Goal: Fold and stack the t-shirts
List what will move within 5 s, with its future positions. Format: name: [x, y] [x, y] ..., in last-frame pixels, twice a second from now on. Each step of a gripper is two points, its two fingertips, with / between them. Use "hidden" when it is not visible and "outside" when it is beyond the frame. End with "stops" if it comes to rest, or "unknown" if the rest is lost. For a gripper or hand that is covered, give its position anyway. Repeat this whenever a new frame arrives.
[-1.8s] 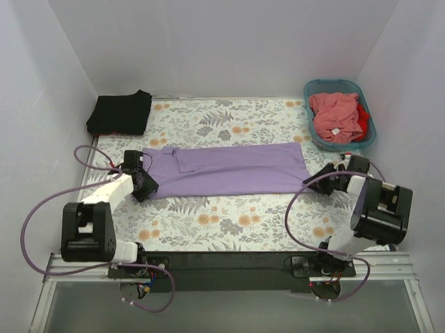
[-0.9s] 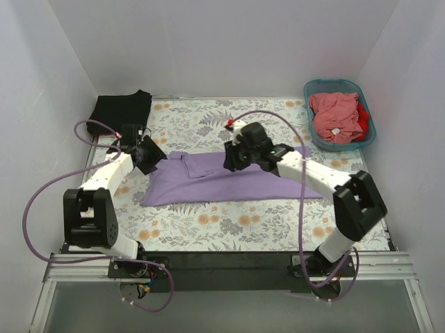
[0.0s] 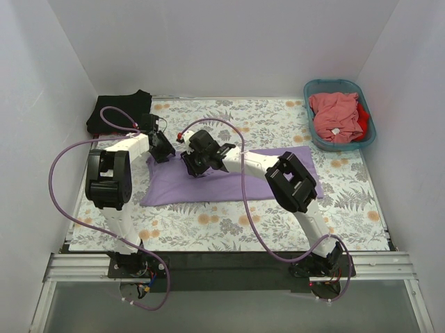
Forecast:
robot's left gripper: [173, 158]/[174, 152] [174, 158]/[176, 153] [174, 158]/[177, 153] [175, 156]/[176, 155] [173, 150]/[173, 150] [171, 149]/[171, 149] [169, 147]/[169, 147] [165, 144]/[165, 144] stops
robot's right gripper: [188, 172]/[193, 168] [185, 177]/[190, 173] [189, 173]/[189, 173] [189, 173]/[189, 173] [192, 171]/[192, 171] [198, 164]/[198, 164] [201, 162]/[201, 162] [199, 156]/[199, 156] [200, 152]/[200, 152] stops

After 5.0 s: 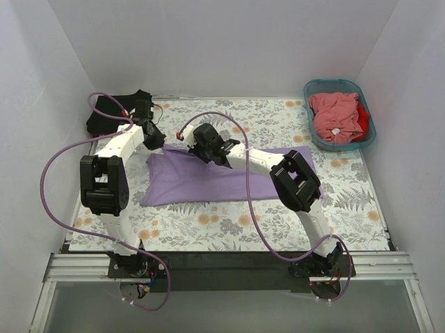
purple t-shirt: [232, 176] [233, 177] [233, 177] [233, 177] [233, 177] [233, 177] [233, 177] [233, 177] [233, 177] [233, 177] [240, 185]
robot's left gripper: [163, 144]/[163, 144] [165, 149]/[165, 149] [164, 157]/[164, 157] [162, 163]/[162, 163] [161, 174]/[161, 174] [157, 167]/[159, 161] [168, 170]/[168, 169] [166, 170]/[167, 168] [164, 163]/[167, 153] [164, 197]/[167, 187] [177, 148]/[182, 140]
robot's right gripper: [202, 151]/[202, 151] [203, 152]/[203, 152] [203, 164]/[203, 164] [201, 170]/[201, 170] [199, 178]/[200, 177] [198, 174]/[201, 171] [197, 168]/[199, 167] [213, 167]/[215, 167] [242, 163]/[248, 161] [260, 187]/[269, 184] [247, 224]/[254, 220]

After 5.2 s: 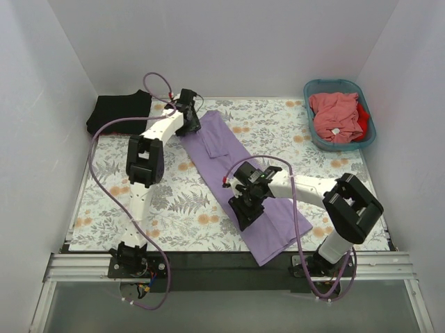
purple t-shirt: [243, 189] [245, 190] [245, 192] [253, 177] [254, 173] [254, 173] [250, 172] [244, 171] stops
robot's left gripper: [189, 136]/[196, 128] [182, 122]/[191, 109] [162, 148]/[171, 133] [166, 173]/[175, 158] [173, 180]/[181, 164] [179, 190]/[187, 174] [180, 199]/[188, 183] [178, 204]/[187, 188] [194, 223]/[205, 210] [205, 230]/[216, 219] [205, 233]/[216, 224]
robot's right gripper: [241, 228]/[247, 224] [217, 166]/[223, 163] [203, 151]/[208, 148] [225, 128]/[232, 128] [236, 136]/[243, 136] [242, 209]/[246, 208] [222, 213]/[225, 211] [207, 206]/[214, 201] [261, 217]/[274, 213] [269, 231]/[281, 229] [273, 238]/[278, 237]

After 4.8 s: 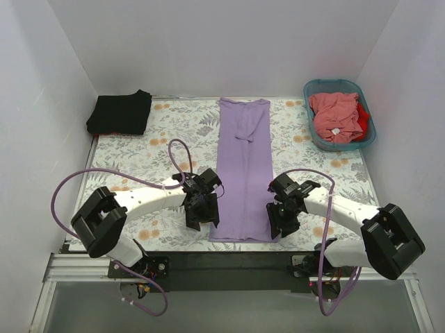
purple t-shirt: [244, 171] [244, 171] [244, 171] [243, 174] [241, 176] [239, 166] [240, 158] [239, 153] stops
robot's left gripper: [205, 232]/[216, 222] [205, 235]/[216, 226] [209, 236]/[215, 232] [213, 237]/[215, 236] [207, 247]/[207, 247] [212, 191]/[212, 191] [212, 166]/[212, 166] [212, 155]/[212, 155] [212, 156]/[212, 156] [211, 153]/[211, 153] [211, 150]/[211, 150]
robot's right gripper: [272, 237]/[282, 235] [275, 238]/[275, 238] [275, 238]/[275, 238] [275, 238]/[275, 238] [271, 245]/[271, 245] [270, 195]/[270, 195] [275, 172]/[275, 172] [272, 160]/[272, 160] [271, 161]/[271, 161] [270, 156]/[270, 156] [269, 152]/[269, 152]

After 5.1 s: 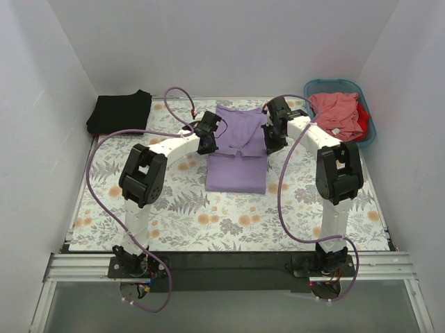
purple t-shirt: [238, 151] [238, 151] [238, 151] [237, 152] [235, 162] stops
robot's left gripper: [211, 150]/[211, 150] [208, 151]/[213, 145] [227, 174]/[228, 173] [227, 183]/[227, 182] [220, 194]/[221, 193] [212, 197]/[213, 195] [213, 197]/[214, 196] [213, 197]/[214, 196] [212, 200]/[212, 199] [209, 199]/[209, 197] [213, 203]/[213, 202]
robot's right gripper: [269, 152]/[269, 152] [265, 155]/[270, 154] [247, 160]/[248, 160] [248, 153]/[249, 153] [240, 141]/[242, 140] [217, 170]/[219, 169] [221, 153]/[223, 152] [233, 149]/[235, 148] [251, 194]/[253, 194] [251, 189]/[253, 190] [227, 206]/[229, 207]

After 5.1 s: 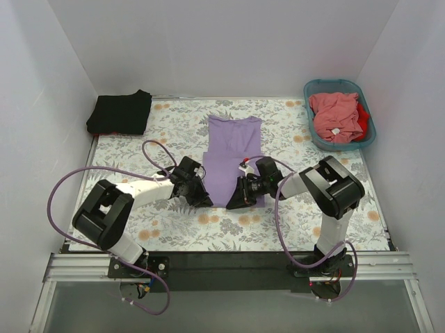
purple t-shirt: [235, 162] [235, 162] [235, 162] [235, 162] [235, 162] [235, 162] [235, 162] [235, 162] [235, 162] [231, 173] [224, 208]
robot's left gripper: [213, 203]/[213, 202] [212, 202]/[213, 201] [209, 203]/[210, 201] [194, 201]/[203, 187] [193, 205]/[204, 191] [195, 205]/[207, 191] [199, 207]/[211, 195] [205, 207]/[212, 200] [209, 205]/[212, 202] [209, 216]/[209, 216] [204, 241]/[204, 241]
robot's right gripper: [227, 206]/[229, 207] [246, 198]/[247, 199] [256, 198]/[258, 199] [262, 198]/[274, 198] [259, 204]/[269, 203] [261, 204]/[267, 204] [262, 204]/[262, 204] [262, 204]/[262, 204] [262, 205]/[262, 205] [261, 213]/[261, 213] [262, 231]/[262, 231]

